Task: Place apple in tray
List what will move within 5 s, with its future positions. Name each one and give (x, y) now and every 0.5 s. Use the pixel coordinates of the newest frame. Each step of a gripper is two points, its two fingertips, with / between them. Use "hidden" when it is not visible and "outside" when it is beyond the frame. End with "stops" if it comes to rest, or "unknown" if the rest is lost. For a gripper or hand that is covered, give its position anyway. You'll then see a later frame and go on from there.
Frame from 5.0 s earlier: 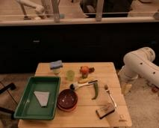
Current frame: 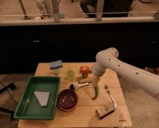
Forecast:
robot's right gripper: (93, 86)/(89, 70) (89, 84)/(86, 69) (88, 83)/(85, 68) (88, 81)/(84, 66) (88, 79)/(84, 65) (86, 77)/(82, 64) (85, 76)/(83, 63) (87, 76)/(85, 64) (84, 75)/(82, 65) (81, 70)/(81, 67) (79, 69)/(79, 68)

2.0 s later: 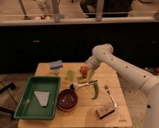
red apple: (84, 70) (84, 70) (84, 69) (83, 69) (83, 69) (82, 69) (82, 69) (78, 70) (74, 71) (70, 71) (66, 72)
robot's right gripper: (88, 79)/(84, 65) (86, 77)/(82, 64) (85, 76)/(83, 63) (87, 76)/(85, 64) (84, 75)/(82, 65) (81, 70)/(81, 67) (79, 69)/(79, 68) (76, 68)/(76, 67) (72, 69)/(71, 67) (67, 70)/(66, 69) (63, 71)/(63, 70)

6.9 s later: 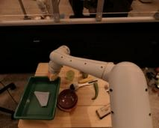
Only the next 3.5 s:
red apple: (52, 76) (49, 78) (44, 83) (43, 85) (42, 86) (42, 86) (43, 85) (43, 84)
robot's right gripper: (50, 76)/(49, 75) (47, 78)/(47, 77) (43, 84)/(42, 83) (41, 87)/(40, 86) (41, 88)/(40, 87) (42, 87)/(41, 86) (44, 89)/(39, 83) (47, 91)/(38, 77)

